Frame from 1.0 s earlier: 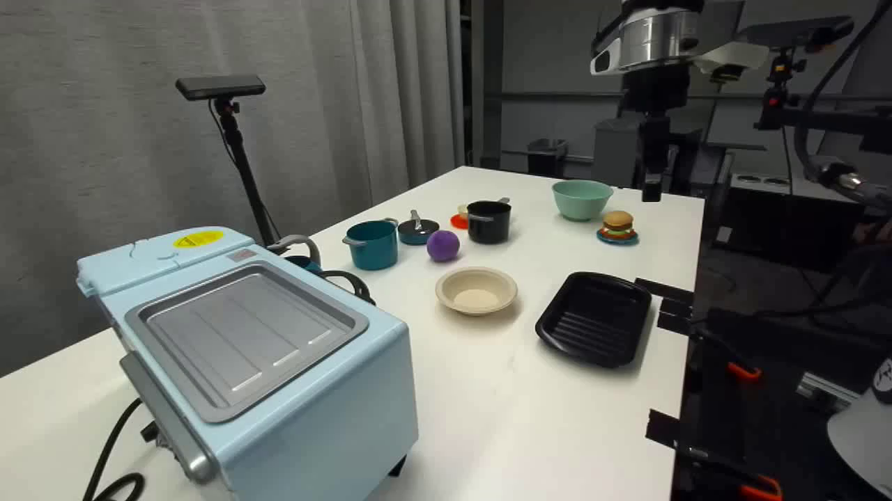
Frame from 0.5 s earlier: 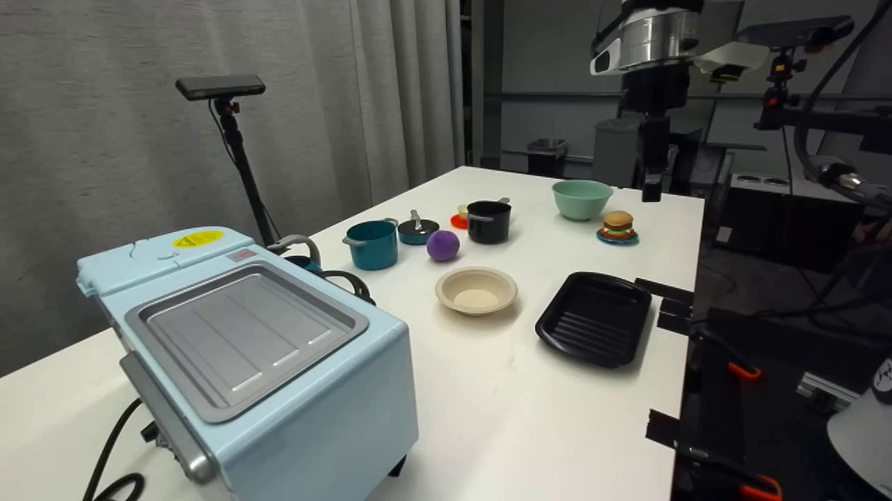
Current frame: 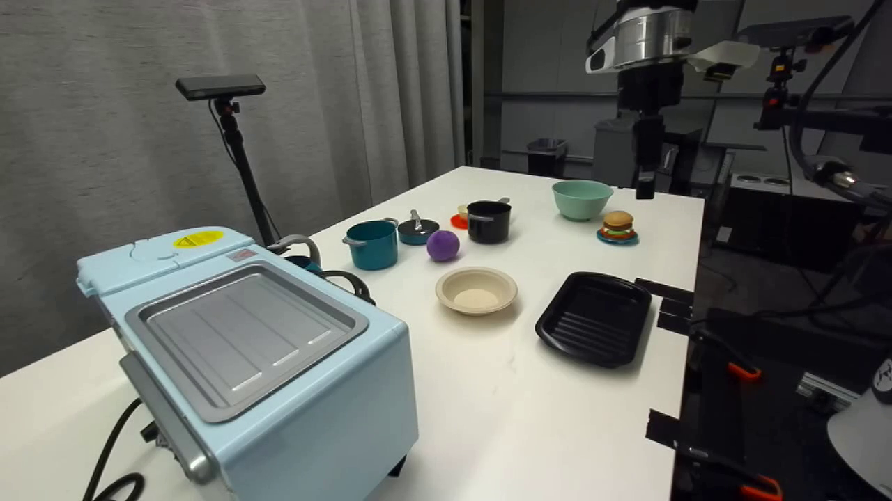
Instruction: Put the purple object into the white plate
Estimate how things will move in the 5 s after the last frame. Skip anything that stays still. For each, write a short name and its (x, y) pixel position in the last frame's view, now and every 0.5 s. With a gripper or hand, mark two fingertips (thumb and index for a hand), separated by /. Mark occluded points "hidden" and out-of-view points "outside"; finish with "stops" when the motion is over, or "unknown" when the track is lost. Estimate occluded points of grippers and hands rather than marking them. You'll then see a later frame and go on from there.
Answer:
purple ball: (443, 246) (443, 246) (443, 246) (443, 246) (443, 246) (444, 245) (450, 237) (455, 230) (462, 238) (472, 269) (477, 288)
human hand: outside outside (825, 164)/(807, 177) (814, 190)/(797, 202) (803, 215)/(786, 227) (794, 235)/(778, 248) outside outside outside outside outside
gripper: (642, 186)/(644, 197) (575, 166)/(567, 178) (495, 200)/(477, 214) (462, 209)/(437, 222) (453, 220)/(426, 233) (453, 243)/(429, 257) (442, 233)/(431, 238) (443, 216)/(434, 220) (470, 247)/(464, 253) (470, 275)/(466, 283) (473, 288)/(467, 303)

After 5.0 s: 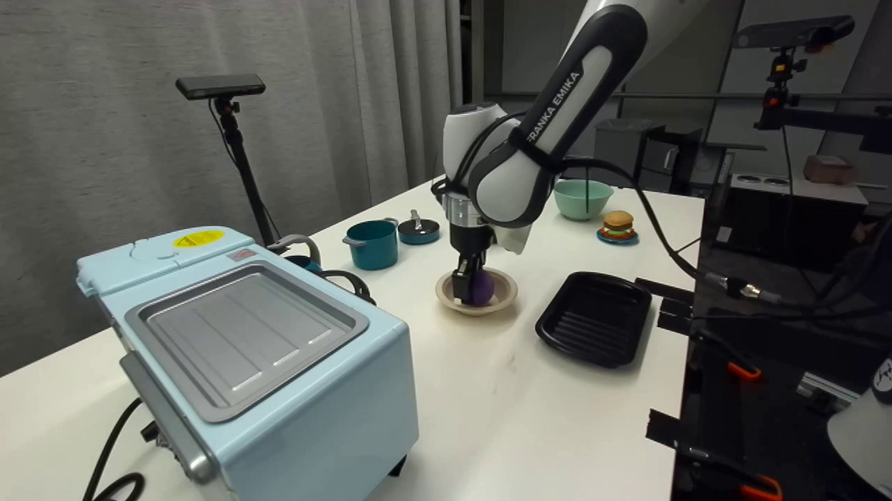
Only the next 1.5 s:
gripper: (473, 288)/(467, 303) (476, 276)/(463, 303) (473, 253)/(459, 278) (481, 241)/(466, 263)

